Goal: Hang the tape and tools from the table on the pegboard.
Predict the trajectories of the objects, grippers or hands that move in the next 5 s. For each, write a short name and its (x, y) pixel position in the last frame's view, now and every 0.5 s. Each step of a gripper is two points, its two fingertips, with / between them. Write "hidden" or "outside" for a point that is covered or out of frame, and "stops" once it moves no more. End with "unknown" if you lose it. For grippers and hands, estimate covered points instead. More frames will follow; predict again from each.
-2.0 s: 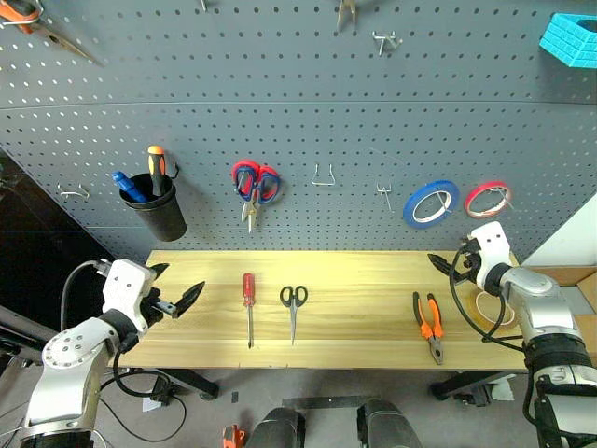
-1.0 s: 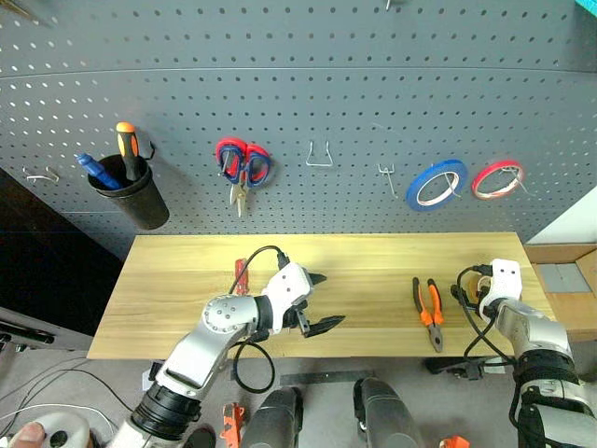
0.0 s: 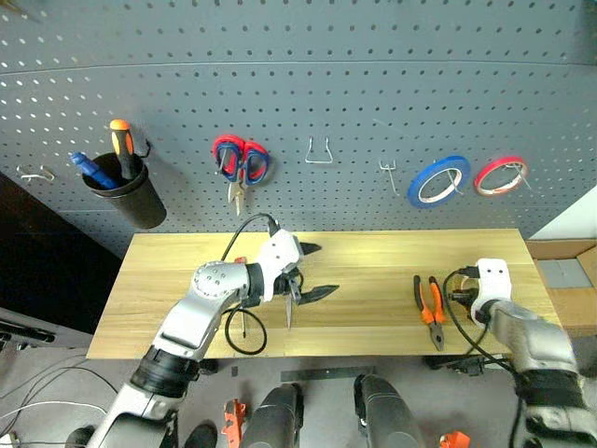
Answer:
yellow tape roll: (481, 287) (401, 213) (356, 194) (346, 188) (361, 194) (371, 189) (375, 181) stops
orange and black pliers: (431, 311) (406, 299) (406, 301) (414, 311) (418, 315) (419, 308) (423, 301) (425, 298) (425, 298) (421, 297) (416, 293)
small black scissors: (289, 293) (269, 303) (270, 307) (279, 306) (282, 304) (280, 298) (280, 292) stops
red-handled screwdriver: (242, 292) hidden hidden (234, 306) (236, 305) (233, 299) (231, 292) stops
left gripper: (323, 247)/(340, 286) (310, 219)/(337, 250) (279, 223)/(313, 250) (258, 241)/(292, 266) (268, 256)/(296, 286) (279, 283)/(304, 319) (279, 295)/(303, 332) (277, 295)/(302, 333) (274, 296)/(299, 333) (273, 297)/(298, 334) (272, 287)/(299, 323)
right gripper: (453, 294)/(471, 290) (379, 240)/(391, 230) (335, 220)/(345, 209) (324, 208)/(333, 200) (345, 263)/(368, 246) (381, 303)/(409, 284) (401, 302)/(428, 293) (416, 293)/(444, 293) (417, 298)/(442, 297) (410, 298)/(429, 297) (406, 299)/(422, 295)

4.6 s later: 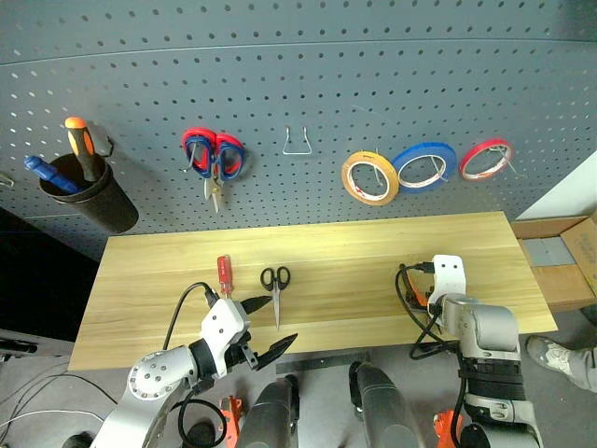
yellow tape roll: (369, 178) (375, 179) (384, 183) (383, 189) (385, 188) (383, 190) stops
orange and black pliers: (421, 297) (415, 292) (338, 219) (288, 58) (287, 89) (301, 136) (307, 142) (315, 149) stops
red-handled screwdriver: (227, 292) (229, 291) (235, 289) (236, 291) (236, 292) (235, 294) (236, 296) stops
left gripper: (272, 297)/(298, 334) (272, 285)/(299, 320) (240, 238)/(280, 262) (229, 201)/(279, 222) (231, 209)/(280, 229) (226, 209)/(273, 231) (227, 204)/(274, 227) (231, 250)/(271, 265) (238, 284)/(281, 290) (246, 314)/(292, 312) (258, 301)/(300, 303)
right gripper: (409, 298)/(426, 297) (405, 300)/(420, 295) (330, 238)/(350, 215) (268, 78)/(311, 51) (272, 105)/(306, 89) (289, 154)/(318, 133) (280, 151)/(323, 132) (302, 216)/(340, 179) (314, 269)/(345, 237) (325, 320)/(351, 292) (324, 322)/(350, 293)

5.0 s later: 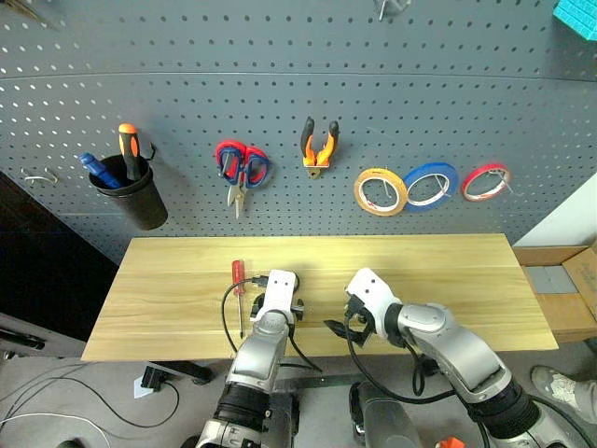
small black scissors: (285, 296) (275, 299) (263, 251) (259, 216) (227, 193) (234, 201) (235, 196) (236, 194) stops
left gripper: (258, 301)/(300, 303) (268, 302)/(279, 303) (257, 258)/(266, 259) (252, 224)/(262, 227) (221, 207)/(232, 208) (229, 214)/(239, 215) (231, 207)/(240, 208) (216, 213)/(251, 211) (189, 292)/(227, 287) (214, 290)/(249, 286) (221, 290)/(252, 288)
right gripper: (324, 322)/(350, 293) (324, 314)/(347, 282) (294, 308)/(310, 263) (285, 315)/(293, 263) (278, 216)/(309, 183) (281, 200)/(310, 170) (280, 212)/(307, 177) (277, 222)/(305, 186) (275, 262)/(304, 229) (285, 291)/(309, 261) (285, 290)/(310, 260)

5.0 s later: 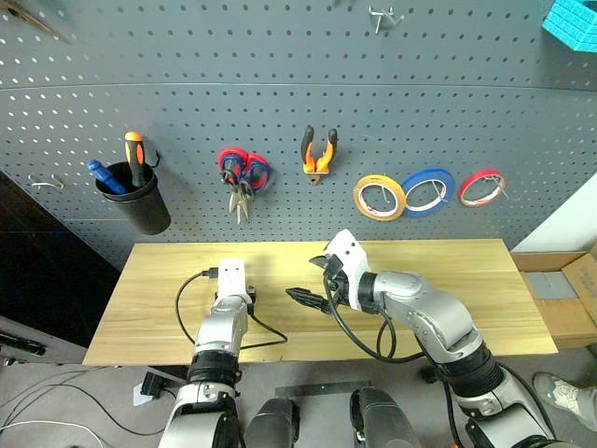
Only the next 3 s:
orange and black pliers: (317, 157) (314, 156) (324, 158) (331, 157) (329, 158) (325, 160) (319, 162)
red-handled screwdriver: hidden hidden (162, 171) (109, 79) (120, 112) (144, 163) (149, 174)
left gripper: (221, 290)/(252, 288) (217, 283)/(232, 283) (161, 167)/(171, 165) (109, 75)/(122, 71) (110, 97)/(131, 97) (92, 91)/(155, 102) (168, 206)/(217, 219)
right gripper: (285, 290)/(310, 260) (287, 297)/(307, 265) (239, 272)/(250, 216) (223, 230)/(243, 182) (238, 218)/(263, 176) (257, 233)/(279, 189) (338, 241)/(369, 219)

